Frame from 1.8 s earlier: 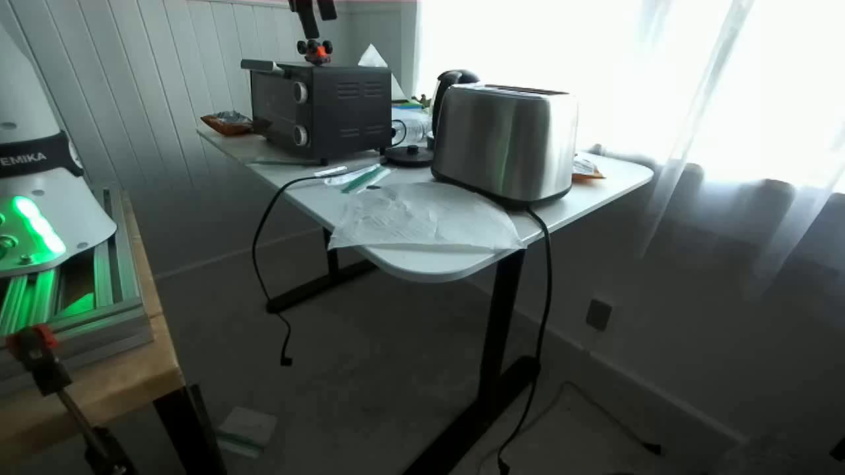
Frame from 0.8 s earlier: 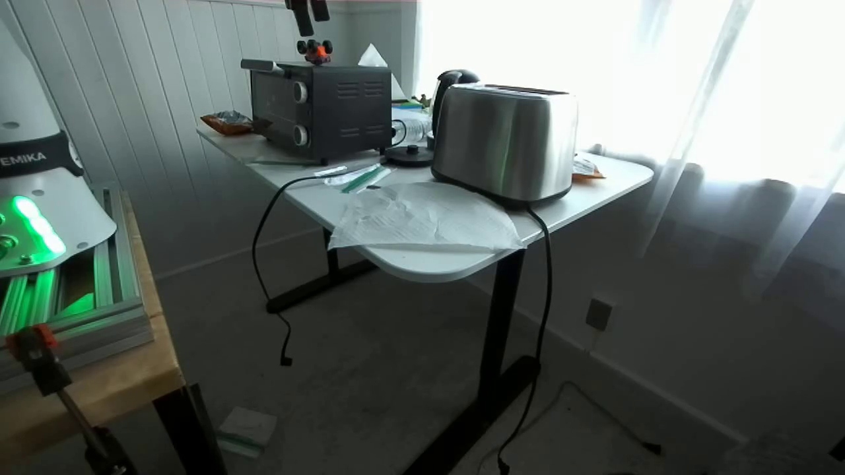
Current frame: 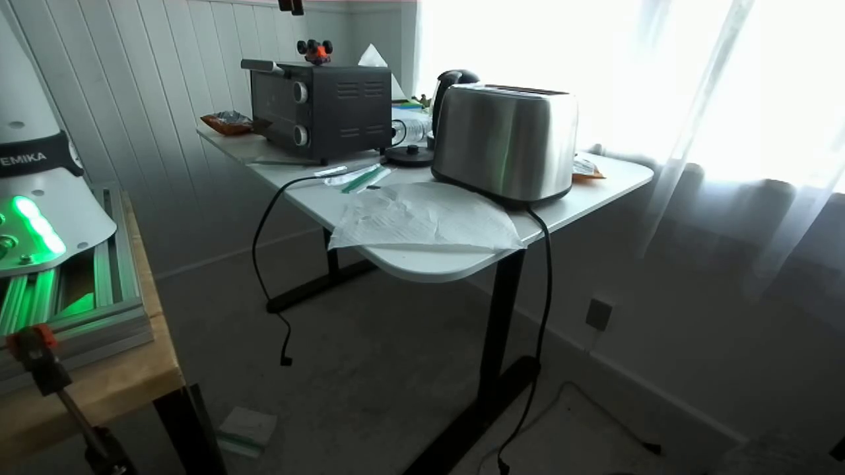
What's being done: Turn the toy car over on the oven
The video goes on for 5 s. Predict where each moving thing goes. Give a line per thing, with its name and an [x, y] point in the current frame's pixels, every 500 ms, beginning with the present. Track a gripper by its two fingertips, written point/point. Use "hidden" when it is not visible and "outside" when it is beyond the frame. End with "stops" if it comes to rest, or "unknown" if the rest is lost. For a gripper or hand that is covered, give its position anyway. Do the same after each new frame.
gripper: [288, 10]/[298, 15] [293, 21]/[303, 24] [296, 26]/[305, 27] [297, 35]/[311, 34] [304, 40]/[323, 36] [314, 50]/[335, 45] [319, 55]/[340, 49] [318, 62]/[339, 55] [328, 64]/[338, 59] [336, 60]/[336, 60] [332, 53]/[339, 48]

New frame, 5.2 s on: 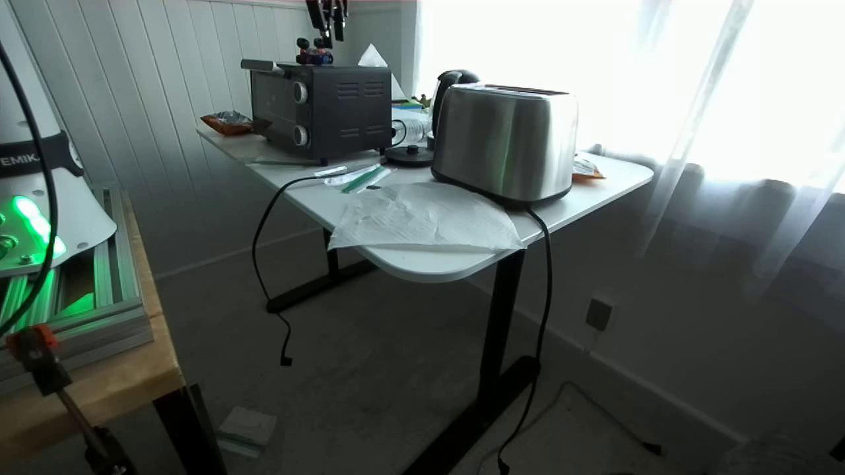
toy monster truck: [314, 53] [314, 53] [314, 53] [312, 53] [310, 53] [310, 53] [311, 50] [314, 45] [317, 39] stops
gripper: [329, 48]/[339, 41] [311, 50]/[334, 43] [306, 56]/[333, 51] [301, 61]/[331, 57] [300, 59]/[329, 55] [299, 62]/[325, 56] [302, 62]/[323, 56] [312, 48]/[330, 43] [320, 32]/[335, 29] [320, 27]/[335, 30] [317, 41]/[332, 43]

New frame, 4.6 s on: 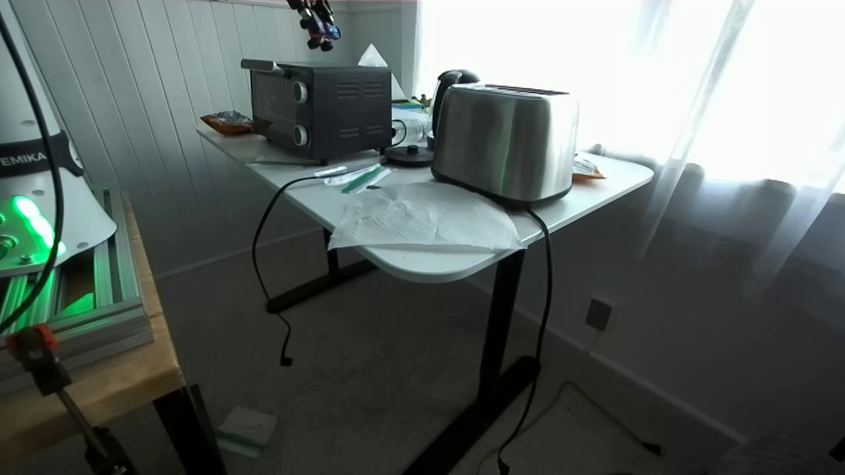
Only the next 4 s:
toy monster truck: [321, 32] [323, 41] [326, 47] [329, 48] [332, 49] [329, 51] [323, 53] stops
gripper: [317, 30]/[333, 33] [318, 41]/[333, 43] [326, 45]/[339, 46] [333, 44]/[344, 46] [331, 44]/[343, 46] [330, 43]/[342, 46] [328, 40]/[341, 42] [329, 19]/[341, 20] outside

